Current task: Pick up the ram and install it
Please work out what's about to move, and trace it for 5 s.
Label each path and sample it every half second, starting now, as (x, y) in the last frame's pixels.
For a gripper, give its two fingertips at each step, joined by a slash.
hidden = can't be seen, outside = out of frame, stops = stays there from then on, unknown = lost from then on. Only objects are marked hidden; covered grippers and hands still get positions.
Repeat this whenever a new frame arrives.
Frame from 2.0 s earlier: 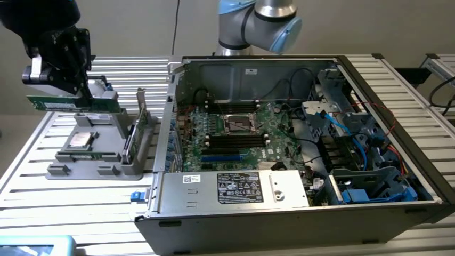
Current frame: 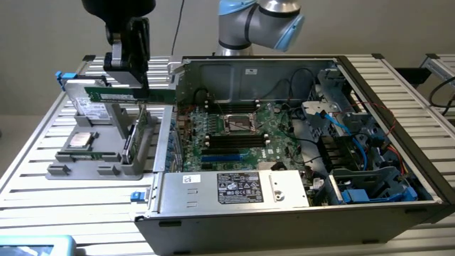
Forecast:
green RAM stick: (131, 95) (146, 95) (161, 95) (177, 95) (191, 94) (204, 94) (211, 92) (216, 91) (221, 91) (226, 91) (229, 90)
gripper: (144, 96)/(144, 98) (159, 96)/(159, 97) (174, 95)/(174, 97) (189, 95)/(189, 97) (204, 95)/(204, 97) (215, 94)/(215, 95) (221, 92)/(222, 93) (226, 90)/(226, 92) (231, 90)/(231, 92) (236, 90)/(236, 92) (238, 89)/(239, 91)

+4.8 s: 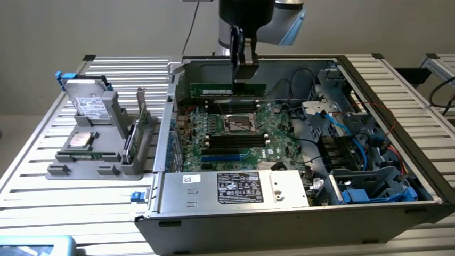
green RAM stick: (228, 90) (230, 89) (231, 87) (233, 85) (236, 85) (237, 86) stops
gripper: (238, 90)/(238, 91) (239, 88)/(239, 90) (239, 86)/(240, 87) (241, 85)/(242, 86) (246, 85)/(246, 86) (245, 84)/(246, 85) (245, 85)/(245, 86) stops

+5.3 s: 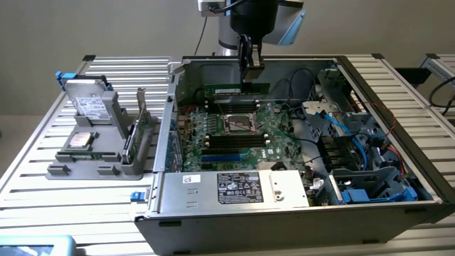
green RAM stick: (237, 90) (238, 91) (238, 93) (238, 94) (238, 95) (238, 96) (239, 98) (239, 99) (240, 101) stops
gripper: (245, 89)/(245, 90) (245, 90)/(245, 91) (246, 92)/(246, 93) (246, 94)/(246, 95) (245, 94)/(246, 95) (245, 94)/(246, 95) (246, 97)/(246, 98) (246, 99)/(247, 100) (248, 100)/(248, 101) stops

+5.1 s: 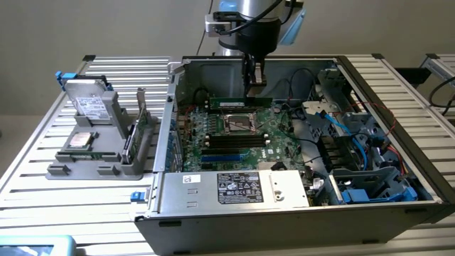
green RAM stick: (241, 103) (241, 104) (241, 105) (241, 106) (240, 109) (240, 111) (240, 114) (240, 117) (240, 120) (240, 122) (240, 125)
gripper: (248, 102)/(248, 103) (248, 103)/(248, 104) (248, 104)/(248, 105) (248, 105)/(248, 106) (247, 108)/(248, 109) (247, 111)/(247, 112) (247, 114)/(247, 115) (246, 117)/(247, 118) (246, 120)/(246, 121) (246, 122)/(246, 123) (246, 124)/(246, 125)

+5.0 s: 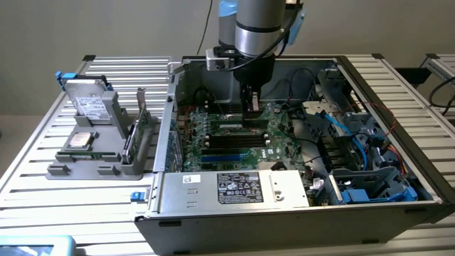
green RAM stick: (240, 125) (240, 127) (239, 129) (239, 131) (239, 132) stops
gripper: (246, 124)/(246, 125) (246, 126)/(246, 127) (246, 128)/(246, 129) (246, 130)/(246, 131) (246, 131)/(246, 132) stops

